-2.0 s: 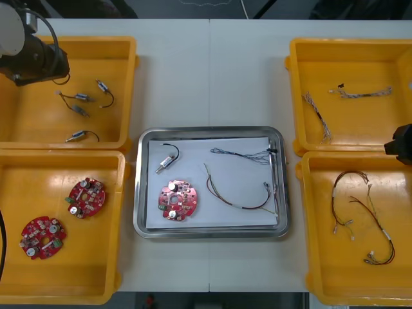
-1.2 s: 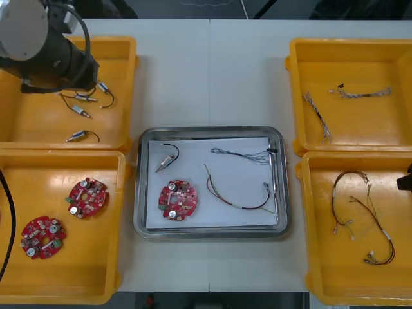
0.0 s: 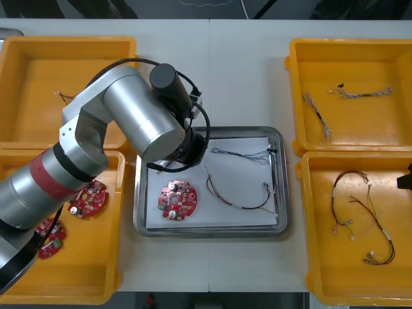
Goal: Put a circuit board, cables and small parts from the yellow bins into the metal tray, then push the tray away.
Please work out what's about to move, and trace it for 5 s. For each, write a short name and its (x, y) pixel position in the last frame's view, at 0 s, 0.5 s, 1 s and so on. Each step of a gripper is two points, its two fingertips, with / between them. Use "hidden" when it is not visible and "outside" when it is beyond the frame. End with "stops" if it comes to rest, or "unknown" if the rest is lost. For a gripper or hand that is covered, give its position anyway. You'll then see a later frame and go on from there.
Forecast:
left gripper: (181, 149)/(189, 153) (183, 154)/(191, 158) (177, 146)/(189, 153) (171, 138)/(187, 147) (132, 104)/(146, 118) (78, 115)/(88, 131) (30, 134)/(35, 151) (16, 156)/(17, 173) (19, 166)/(18, 183) stops
right gripper: (408, 189)/(407, 173) (409, 189)/(408, 173) (405, 187)/(404, 171) (402, 185)/(400, 169) (344, 165)/(341, 148) (274, 185)/(272, 167) (240, 218)/(241, 200) (225, 234)/(227, 216) (223, 242)/(224, 225) (221, 244)/(222, 228) (220, 242)/(220, 235)

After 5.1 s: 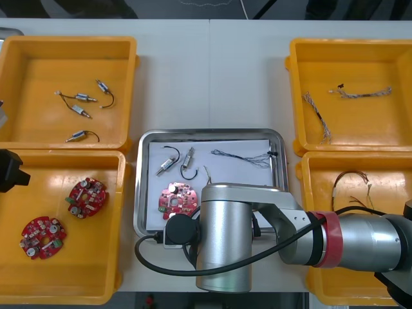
small silver motor with black wire: (188, 162) (186, 153) (183, 138) (186, 117) (188, 96) hidden hidden hidden (189, 55) (193, 50) (193, 50)
metal tray with white liner: (212, 185) (211, 175) (208, 156) (209, 135) (209, 113) (209, 97) (206, 87) (206, 77) (209, 67) (212, 64) (212, 64)
small silver motor with black wire: (169, 162) (167, 154) (165, 138) (167, 117) (170, 96) (172, 80) (169, 71) (169, 62) (173, 53) (176, 49) (176, 49)
round red circuit board: (178, 203) (177, 193) (174, 176) (177, 153) (179, 130) (180, 113) (177, 104) (177, 94) (180, 84) (184, 80) (184, 80)
grey twisted cable bundle: (245, 158) (243, 149) (239, 133) (239, 113) (239, 93) (241, 79) (237, 69) (236, 58) (239, 50) (243, 48) (243, 48)
red, black and yellow cable: (239, 199) (237, 189) (234, 171) (234, 148) (235, 126) (235, 111) (232, 101) (231, 90) (234, 80) (237, 77) (237, 77)
right gripper: (220, 242)/(220, 236) (218, 233)/(219, 227) (216, 212)/(216, 207) (213, 186)/(213, 181) (210, 160)/(210, 154) (207, 143)/(207, 137) (204, 131)/(205, 125) (206, 120)/(207, 115) (211, 111)/(212, 105) (213, 109)/(214, 101) (211, 117)/(213, 101)

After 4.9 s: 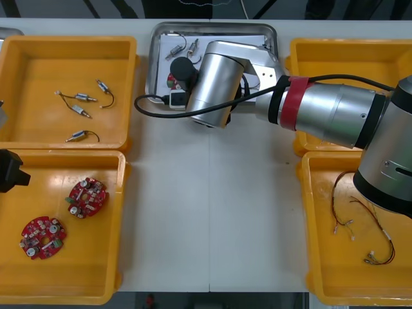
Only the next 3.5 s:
right gripper: (212, 114)/(214, 97) (207, 131)/(210, 114) (246, 139)/(247, 121) (308, 147)/(306, 129) (375, 166)/(373, 149) (404, 183)/(402, 166) stops

